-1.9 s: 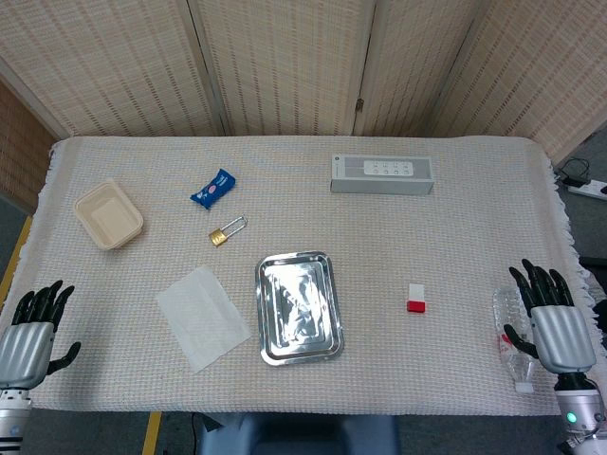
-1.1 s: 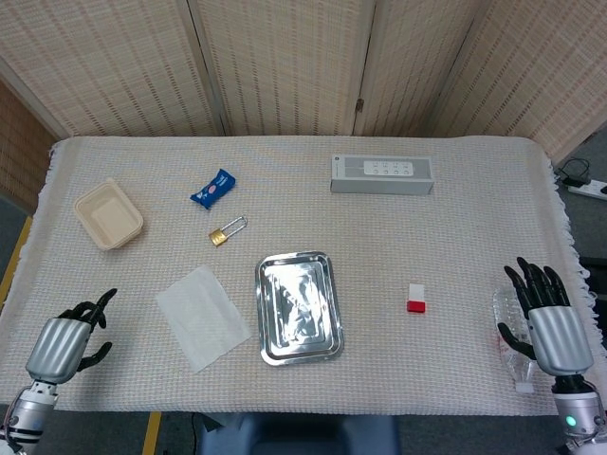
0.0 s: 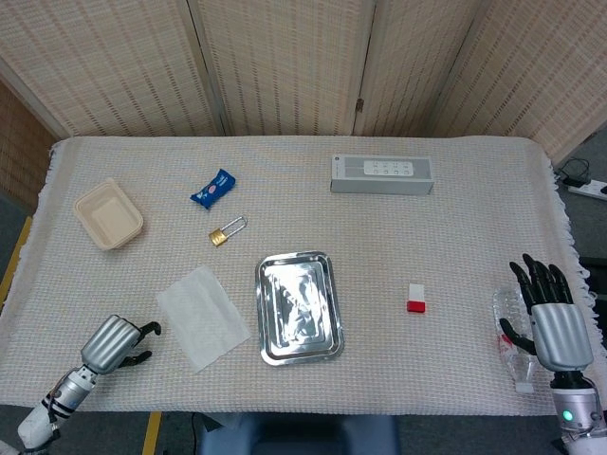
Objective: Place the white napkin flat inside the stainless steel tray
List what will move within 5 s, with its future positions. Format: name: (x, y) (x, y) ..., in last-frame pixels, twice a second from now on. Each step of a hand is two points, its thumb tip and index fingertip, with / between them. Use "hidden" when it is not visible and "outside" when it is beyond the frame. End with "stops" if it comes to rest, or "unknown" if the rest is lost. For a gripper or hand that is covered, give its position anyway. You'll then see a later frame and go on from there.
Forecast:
white napkin: (202, 318) (202, 318) (203, 316) (204, 310) (205, 302) (233, 296) (280, 315) (292, 312) stops
left robot hand: (150, 354)/(158, 333) (170, 344)/(176, 324) (187, 341)/(197, 317) (187, 333)/(192, 322) (188, 321)/(192, 311) (213, 312)/(217, 302) (259, 328)/(264, 319) (274, 328)/(279, 319) (275, 325)/(295, 298) (271, 319)/(300, 282) (273, 319)/(306, 288)
right robot hand: (502, 319)/(510, 263) (506, 317)/(516, 260) (509, 317)/(520, 260) (510, 317)/(521, 260) (511, 319)/(522, 262) (519, 322)/(534, 264) (541, 330)/(565, 270) (545, 328)/(571, 268) stops

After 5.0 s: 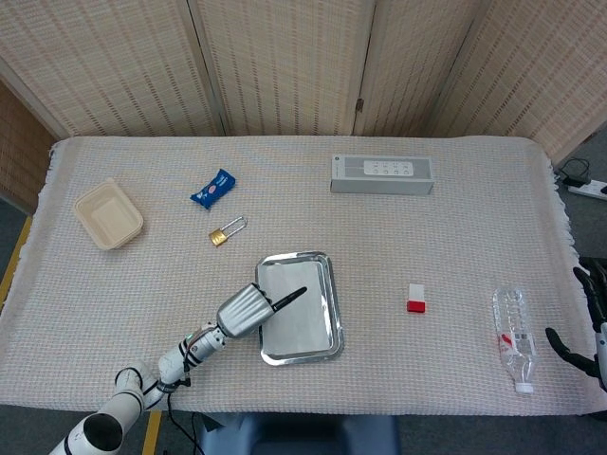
left robot hand: (273, 319)/(306, 288) (271, 323)/(306, 295) (268, 318)/(304, 289) (250, 313)/(283, 284) (227, 314)/(258, 284) (229, 330)/(257, 307) (242, 341)/(268, 326) (249, 342)/(273, 330) (250, 340)/(274, 327) (250, 340)/(274, 326) (257, 342)/(282, 325)
right robot hand: (547, 329)/(574, 268) (545, 332)/(572, 271) (546, 333)/(573, 272) (543, 333)/(568, 273) (537, 334)/(559, 274) (533, 334)/(553, 273) stops

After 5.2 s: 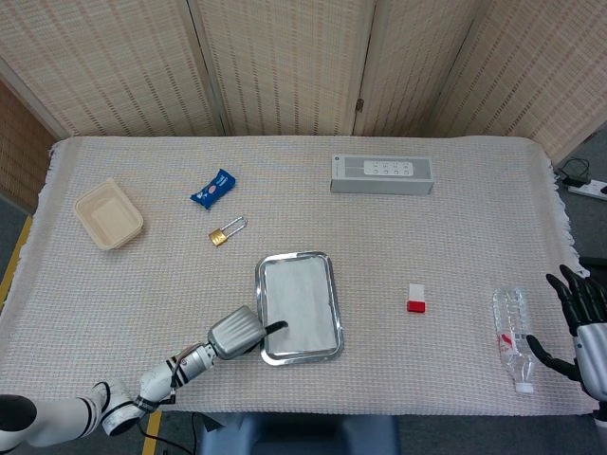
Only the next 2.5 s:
left robot hand: (261, 342)/(287, 324) (263, 344)/(288, 327) (262, 345)/(288, 328) (262, 346)/(287, 329) (261, 340)/(289, 320) (218, 320)/(245, 289)

